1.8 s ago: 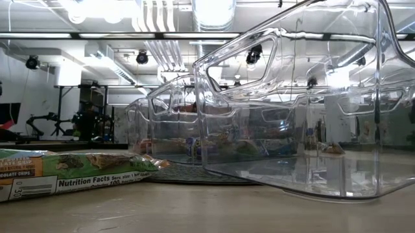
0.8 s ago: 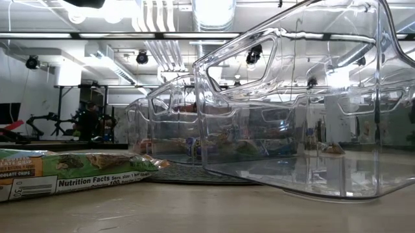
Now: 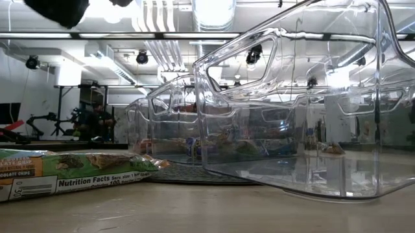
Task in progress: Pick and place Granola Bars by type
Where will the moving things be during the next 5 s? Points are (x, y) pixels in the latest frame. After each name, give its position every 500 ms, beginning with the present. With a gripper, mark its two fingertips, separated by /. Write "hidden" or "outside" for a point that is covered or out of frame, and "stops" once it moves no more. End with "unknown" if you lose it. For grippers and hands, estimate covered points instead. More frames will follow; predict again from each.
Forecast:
robot's left gripper: (69, 19)/outside (51, 53)/(74, 39) (47, 45)/(47, 17) (93, 54)/(50, 42) (101, 102)/(64, 105) (91, 95)/(50, 101) (49, 112)/outside (42, 131)/outside (51, 149)/(2, 156) (46, 162)/outside (38, 165)/outside

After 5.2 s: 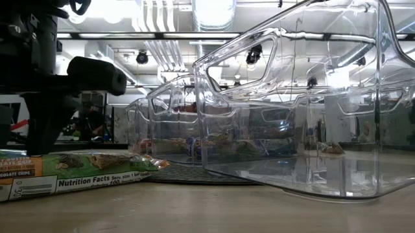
green granola bar: (16, 162) hidden hidden hidden (278, 8) (319, 78) (338, 144) (332, 157) stops
robot's left gripper: (27, 166)/outside (53, 142)/(32, 144) (155, 10)/(139, 9) outside outside outside outside outside outside outside (84, 4)/outside

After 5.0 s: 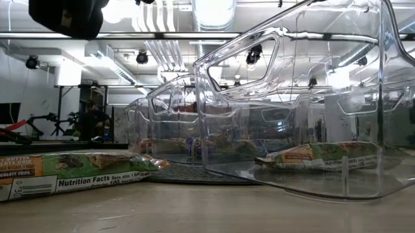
robot's left gripper: (84, 4)/outside (87, 7)/outside outside (159, 54)/(152, 57) (130, 54)/(124, 59) (153, 21)/(145, 27) outside/(150, 17) (161, 18)/(129, 36) (134, 67)/(100, 81) (109, 55)/(93, 25) (80, 80)/(94, 57)

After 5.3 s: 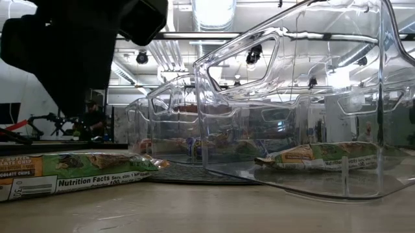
green chocolate chip granola bar: (70, 173) (70, 173) (70, 173) (68, 172) (66, 171) hidden hidden (300, 123) (328, 147) (347, 164) (347, 164)
robot's left gripper: (80, 101)/(100, 76) (73, 146)/(96, 130) (61, 169)/(84, 162) (54, 179)/(74, 177) (64, 162)/(73, 159) (83, 68)/(88, 59) outside (272, 15)/outside outside outside outside
robot's right gripper: outside outside outside outside outside outside outside outside outside outside (310, 7)/(314, 12)

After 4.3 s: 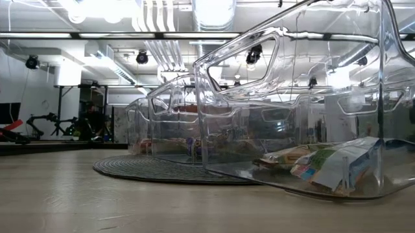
green granola bar: hidden hidden hidden hidden hidden hidden hidden hidden (305, 97) (308, 64) (320, 28)
robot's right gripper: outside (304, 0)/(305, 1) (323, 33)/(335, 39) (315, 82)/(331, 82) (320, 116)/(334, 116) (321, 138)/(336, 139) (324, 151)/(339, 152) (325, 145)/(329, 146) (307, 111)/(309, 112) (280, 60)/(281, 62) (308, 22)/(308, 26)

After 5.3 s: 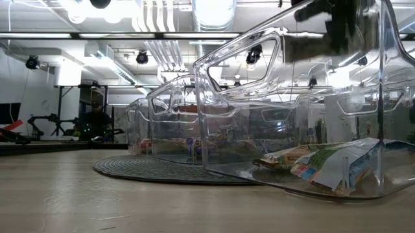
green granola bar: (327, 45) (344, 137) (340, 147) stops
robot's right gripper: (334, 49)/(335, 52) (332, 73)/(338, 84) (296, 32)/(303, 44) (289, 53)/(287, 56) (294, 93)/(284, 91) (286, 122)/(276, 120) (280, 107)/(278, 105) (280, 109)/(291, 112) (282, 127)/(295, 130) (274, 140)/(286, 142) (273, 149)/(283, 151)

